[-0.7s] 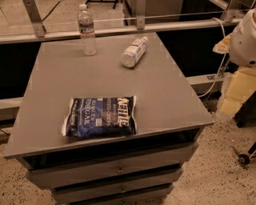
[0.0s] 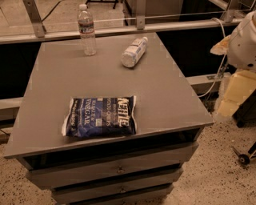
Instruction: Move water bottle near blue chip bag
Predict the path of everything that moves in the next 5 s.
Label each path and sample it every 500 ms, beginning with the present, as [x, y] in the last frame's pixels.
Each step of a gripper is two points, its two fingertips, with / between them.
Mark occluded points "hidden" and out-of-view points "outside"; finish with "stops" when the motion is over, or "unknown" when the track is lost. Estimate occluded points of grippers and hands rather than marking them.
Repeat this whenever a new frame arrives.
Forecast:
robot gripper: [220, 120]/[212, 51] [184, 102]/[183, 40] [148, 85]/[154, 28] [127, 78]/[136, 24] [112, 73]/[127, 24] [101, 66]/[123, 23] [94, 51]/[121, 17] [85, 41]/[111, 10] [78, 38]/[102, 9] [74, 37]/[93, 13] [75, 34]/[84, 20]

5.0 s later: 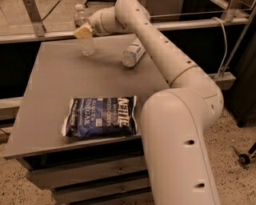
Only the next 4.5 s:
clear water bottle: [84, 31] [87, 37] [91, 42] [95, 50] [103, 62] [100, 69] [98, 70] stops
robot gripper: [75, 34]/[84, 20] [78, 41]/[88, 24] [81, 47]/[92, 28] [86, 55]/[98, 34] [93, 66]/[106, 46] [90, 73]/[102, 53] [87, 78]/[101, 56] [89, 84]/[106, 55] [98, 93]/[118, 51] [128, 92]/[150, 47]

